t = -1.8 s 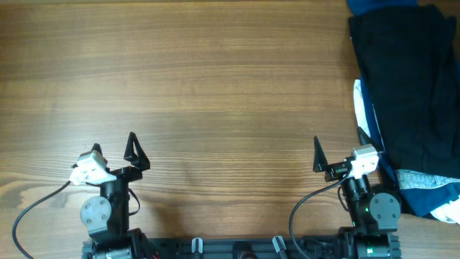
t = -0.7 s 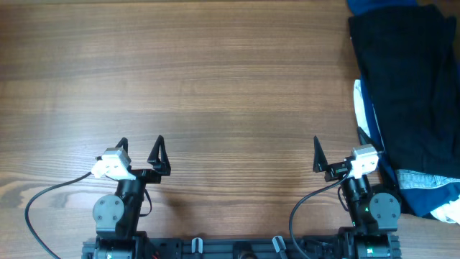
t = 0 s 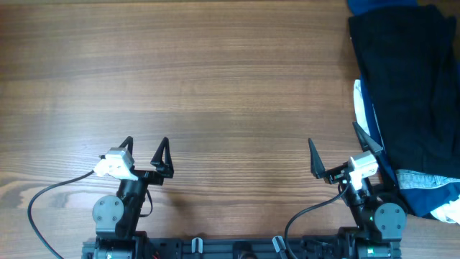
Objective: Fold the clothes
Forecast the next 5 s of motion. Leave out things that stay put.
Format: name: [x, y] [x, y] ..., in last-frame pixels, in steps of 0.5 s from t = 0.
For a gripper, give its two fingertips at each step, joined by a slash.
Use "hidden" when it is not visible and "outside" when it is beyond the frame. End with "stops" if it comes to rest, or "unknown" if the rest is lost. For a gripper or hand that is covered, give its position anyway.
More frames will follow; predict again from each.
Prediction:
black shorts: [411, 90] [411, 90] [411, 90] [411, 90] [411, 90] [411, 90] [398, 91] [333, 99] [268, 106] [216, 112] [238, 99]
robot's left gripper: [131, 137]/[164, 138] [130, 128]/[165, 129] [143, 90]/[175, 84] [153, 100]/[182, 92] [153, 96]/[183, 90] [153, 97]/[183, 90] [154, 96]/[180, 90] [100, 101]/[124, 84] [65, 118]/[87, 95] [108, 115]/[133, 99] [137, 113]/[162, 102]
robot's right gripper: [311, 138]/[352, 122] [308, 94]/[347, 74] [295, 70]/[327, 48] [326, 52]/[365, 40] [450, 72]/outside [443, 95]/outside outside [254, 50]/[255, 50] [188, 95]/[211, 87] [240, 83]/[266, 74] [254, 76]/[280, 71]

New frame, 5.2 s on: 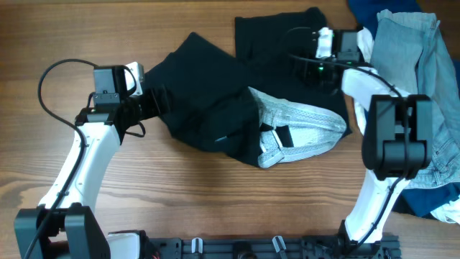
black shorts: [253, 90] [253, 89] [253, 89] [223, 75] [223, 75] [223, 76] [223, 77] [222, 93] [221, 96] [239, 96] [245, 99]
robot's left gripper: [145, 103]/[172, 95] [144, 102]/[164, 91] [146, 91]/[157, 84] [102, 23]/[123, 11] [167, 54]/[204, 57] [187, 80]/[220, 87] [182, 116]/[182, 116] [166, 159]/[193, 159] [138, 115]/[172, 101] [120, 86]/[154, 73] [138, 80]/[168, 71]
robot's right gripper: [292, 63]/[319, 65] [293, 47]/[323, 47] [293, 57]/[322, 58] [284, 59]/[312, 58] [287, 57]/[317, 56] [308, 51]/[340, 55] [308, 73]/[335, 78] [285, 104]/[312, 105] [271, 98]/[300, 98] [272, 111]/[296, 112] [295, 70]/[326, 76]

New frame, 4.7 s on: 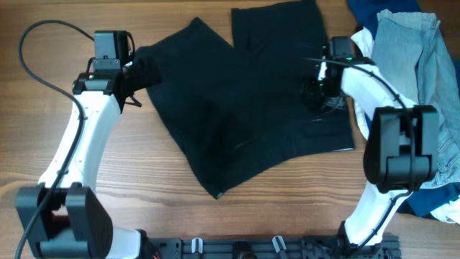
black shorts: [249, 96] [241, 101] [230, 107] [208, 118] [196, 124] [201, 122] [210, 118] [218, 113] [227, 106] [236, 99] [243, 94]
robot's left gripper: [118, 79]/[153, 68] [144, 79]/[168, 73] [121, 114]/[121, 114] [82, 182]/[111, 160] [87, 93]/[124, 77] [87, 88]/[124, 72] [100, 89]/[134, 74] [100, 91]/[135, 77] [101, 92]/[136, 78] [106, 90]/[140, 75] [118, 60]/[151, 52]
robot's right gripper: [301, 97]/[327, 103] [291, 62]/[323, 66] [283, 65]/[315, 67] [255, 84]/[285, 83] [246, 120]/[277, 118] [278, 67]/[307, 70] [280, 45]/[310, 49] [284, 112]/[285, 112] [287, 81]/[289, 81] [298, 44]/[303, 47] [307, 21]/[333, 30]

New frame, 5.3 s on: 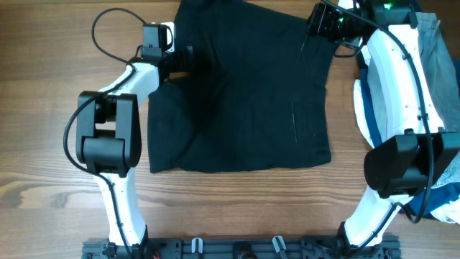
black shorts: [243, 94] [243, 94] [228, 96] [222, 101] [221, 101] [221, 101] [221, 101] [221, 101] [221, 101] [231, 92] [237, 104]
robot's left gripper: [165, 57]/[193, 55] [161, 62]/[171, 60] [153, 76]/[153, 76] [113, 111]/[146, 99] [120, 170]/[147, 139] [162, 221]/[169, 193] [153, 207]/[156, 183] [156, 190]/[156, 190] [157, 188]/[157, 188] [154, 166]/[154, 166] [127, 138]/[127, 138]
robot's right gripper: [307, 25]/[332, 34] [307, 27]/[332, 36] [304, 30]/[328, 38] [308, 22]/[346, 31] [339, 90]/[379, 111] [324, 102]/[358, 123] [316, 112]/[349, 130] [311, 125]/[341, 142] [304, 144]/[326, 159] [323, 141]/[323, 141] [339, 137]/[340, 137]

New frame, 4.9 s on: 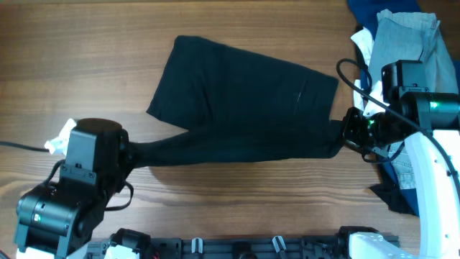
black shorts: [236, 105] [243, 95] [248, 86] [247, 85] [243, 87] [239, 91] [241, 91] [229, 100] [218, 109] [211, 114] [211, 114]
robot's left gripper: [126, 147]/[126, 147] [171, 54]/[171, 54] [168, 38]/[187, 19] [162, 63]/[193, 51] [109, 98]/[137, 79] [127, 109]/[157, 96] [155, 126]/[174, 115] [154, 121]/[155, 120] [132, 152]/[133, 152] [117, 138]/[140, 124] [100, 111]/[133, 93]
robot's right gripper: [339, 140]/[339, 140] [338, 114]/[339, 114] [329, 62]/[352, 78] [300, 77]/[329, 87] [247, 112]/[274, 109] [258, 78]/[289, 78] [275, 69]/[304, 73] [281, 71]/[310, 75] [281, 88]/[309, 95] [284, 103]/[311, 111] [282, 105]/[309, 112]

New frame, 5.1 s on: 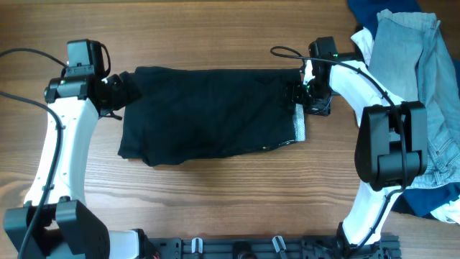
black shorts: [211, 114] [211, 114] [211, 114] [211, 114] [247, 106] [226, 106] [208, 108] [206, 109] [208, 102] [192, 80] [111, 49]
robot's left gripper: [100, 110]/[132, 91] [111, 107]/[141, 92] [124, 110]/[131, 108] [139, 113]/[140, 112] [153, 113]/[153, 113] [164, 110]/[164, 110] [167, 108]/[167, 108] [139, 123]/[157, 116] [163, 115]/[188, 113] [174, 88]/[175, 87] [111, 57]/[111, 56]
robot's right gripper: [282, 105]/[309, 112] [281, 104]/[309, 112] [281, 104]/[309, 112] [284, 104]/[300, 110] [327, 90]/[327, 90] [241, 90]/[242, 90] [199, 84]/[201, 84] [230, 42]/[262, 47] [283, 34]/[315, 44] [287, 35]/[319, 45] [289, 34]/[321, 43]

